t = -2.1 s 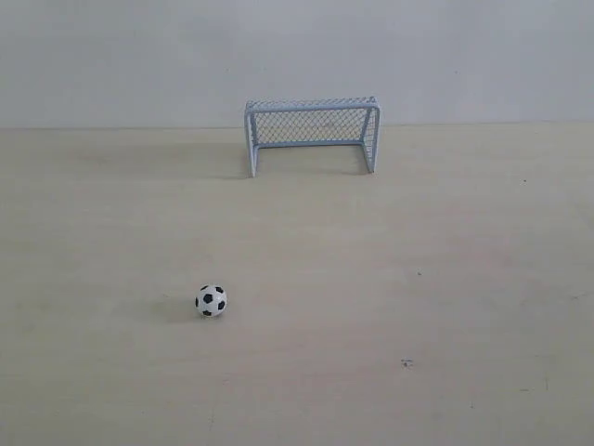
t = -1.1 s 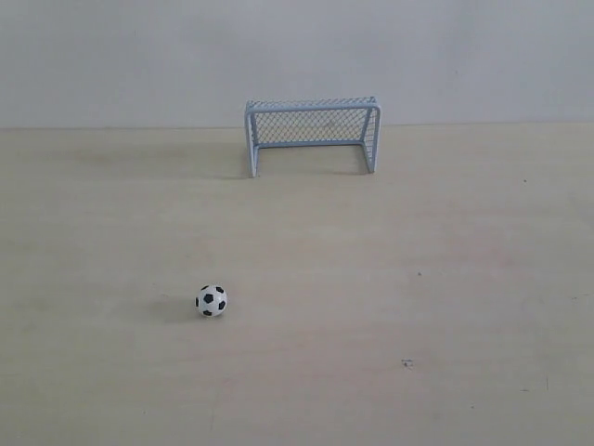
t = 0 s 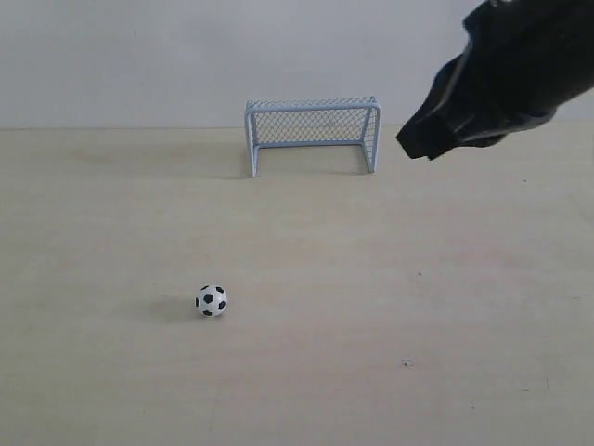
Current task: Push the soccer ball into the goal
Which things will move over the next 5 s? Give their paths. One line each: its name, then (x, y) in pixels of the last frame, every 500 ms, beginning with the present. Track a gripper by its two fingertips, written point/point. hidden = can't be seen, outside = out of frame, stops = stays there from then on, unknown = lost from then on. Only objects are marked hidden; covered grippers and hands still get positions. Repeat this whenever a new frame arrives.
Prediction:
black and white soccer ball: (211, 301) (211, 301) (211, 301) (211, 301) (211, 301) (211, 301) (211, 301) (326, 161) hidden hidden hidden
robot's right gripper: (409, 142)/(409, 142) (366, 208)/(366, 208) (269, 269)/(269, 269) (203, 299)/(203, 299) (167, 351)/(167, 351) (144, 377)/(144, 377) (224, 313)/(224, 313) (232, 213)/(232, 213) (311, 259)/(311, 259) (337, 310)/(337, 310) (400, 281)/(400, 281)

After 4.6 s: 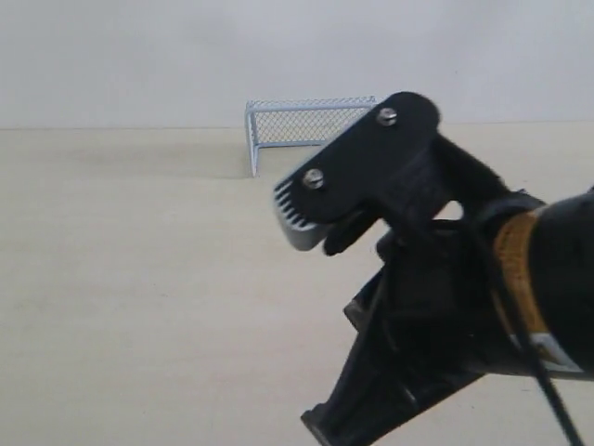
black and white soccer ball: hidden hidden hidden hidden (584, 431) (531, 404) (469, 382) (405, 366) (342, 355) (275, 352) (189, 362)
robot's right gripper: (358, 311)/(358, 311) (407, 279)/(407, 279) (516, 255)/(516, 255) outside outside outside outside outside outside stops

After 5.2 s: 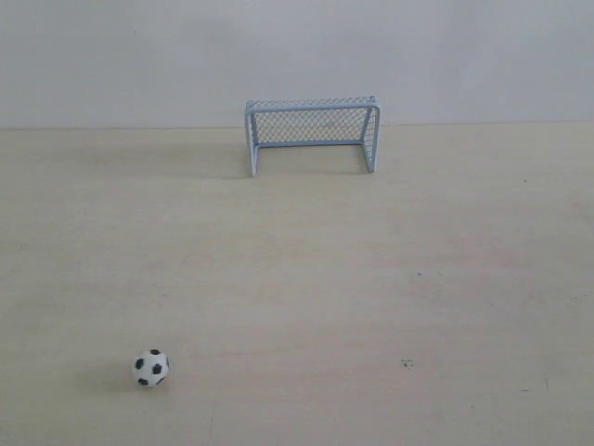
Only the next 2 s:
black and white soccer ball: (150, 368) (23, 404) hidden hidden hidden

